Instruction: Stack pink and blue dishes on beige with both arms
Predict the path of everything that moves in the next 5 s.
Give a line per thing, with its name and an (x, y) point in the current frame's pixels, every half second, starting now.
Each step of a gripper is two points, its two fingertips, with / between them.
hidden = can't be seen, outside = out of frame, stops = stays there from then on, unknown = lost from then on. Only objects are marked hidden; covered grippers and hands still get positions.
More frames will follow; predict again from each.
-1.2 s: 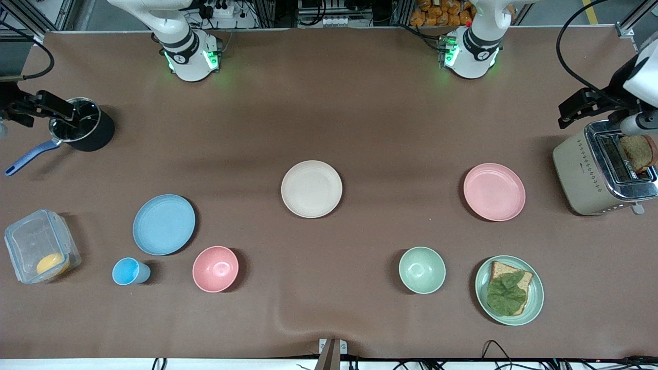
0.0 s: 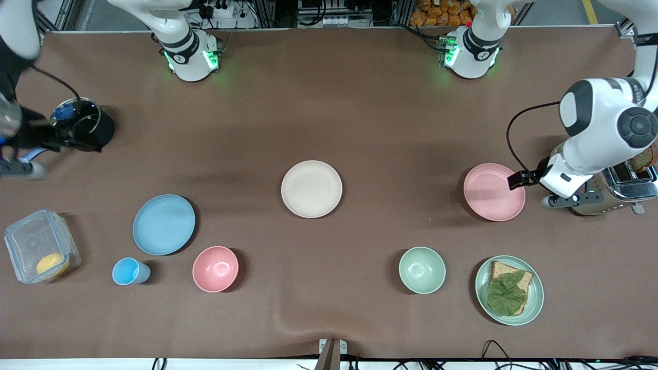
pink plate: (495, 191) (495, 191) (495, 191) (493, 196) (486, 208) (446, 212) (379, 204) (333, 196) (316, 190) stops
blue plate: (164, 224) (164, 224) (164, 224) (164, 224) (165, 226) (166, 228) (161, 220) (171, 201) (192, 184) (205, 180) (221, 178)
robot's left gripper: (512, 188)/(543, 185) (513, 192)/(540, 188) (514, 196)/(538, 193) (517, 196)/(526, 195) (521, 208)/(523, 208) (493, 211)/(494, 211) (404, 195)/(405, 195) (352, 182)/(353, 182) (344, 179)/(345, 179) (338, 173)/(339, 173) (333, 175)/(341, 172)
robot's right gripper: (62, 148)/(99, 148) (114, 204)/(143, 206) (130, 214)/(155, 217) (125, 216)/(150, 220) (139, 222)/(149, 224) (142, 225)/(144, 225) (128, 218)/(129, 218) (132, 196)/(133, 196) (167, 187)/(168, 186) (171, 183)/(172, 183) (190, 180)/(191, 180)

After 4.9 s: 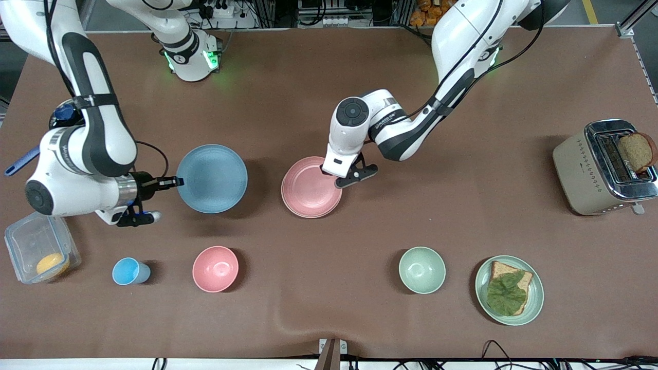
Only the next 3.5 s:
blue plate: (212, 179) (246, 180) (280, 186) (300, 187) (307, 188) stops
robot's left gripper: (336, 174)/(339, 173) (349, 201)/(370, 192) (476, 211)/(512, 201) (540, 172)/(582, 167) (553, 155)/(597, 149) (553, 150)/(597, 145) (560, 144)/(603, 140) (557, 137)/(601, 134)
robot's right gripper: (181, 181)/(183, 181) (210, 181)/(211, 180) (251, 183)/(253, 183) (276, 181)/(278, 181) (281, 179)/(285, 180) (249, 179)/(272, 183) (143, 179)/(172, 178) (80, 152)/(116, 146)

